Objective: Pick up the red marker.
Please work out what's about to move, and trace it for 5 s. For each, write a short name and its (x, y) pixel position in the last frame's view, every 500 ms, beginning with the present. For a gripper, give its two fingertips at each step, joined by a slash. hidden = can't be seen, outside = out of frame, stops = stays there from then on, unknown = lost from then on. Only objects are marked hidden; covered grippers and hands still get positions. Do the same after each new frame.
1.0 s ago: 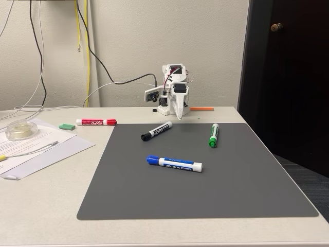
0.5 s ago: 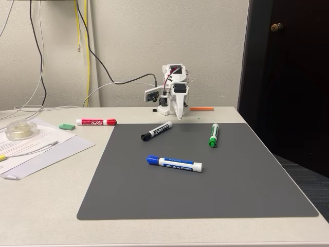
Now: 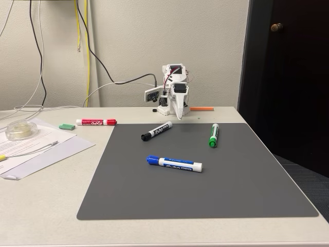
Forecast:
white gripper: (180, 120)/(179, 118) (180, 120)/(179, 118) (177, 113)/(177, 111) (139, 78)/(140, 77) (115, 82)/(117, 81) (91, 85)/(93, 84) (80, 91)/(82, 90) (87, 100)/(89, 99) (93, 106)/(95, 105) (95, 109)/(97, 108) (93, 118)/(95, 116)

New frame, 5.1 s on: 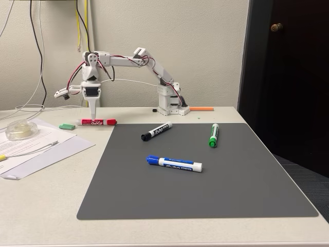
red marker: (97, 122) (97, 122) (97, 122) (96, 123) (96, 123) (95, 123) (95, 122) (98, 110) (108, 83) (132, 69) (155, 55)
white gripper: (93, 120)/(95, 118) (93, 118)/(94, 116) (95, 122)/(96, 119) (97, 127)/(99, 122) (97, 128)/(99, 123) (98, 128)/(99, 124) (98, 126)/(100, 123) (100, 115)/(103, 112) (109, 88)/(114, 88) (134, 71)/(136, 73) (158, 55)/(159, 59)

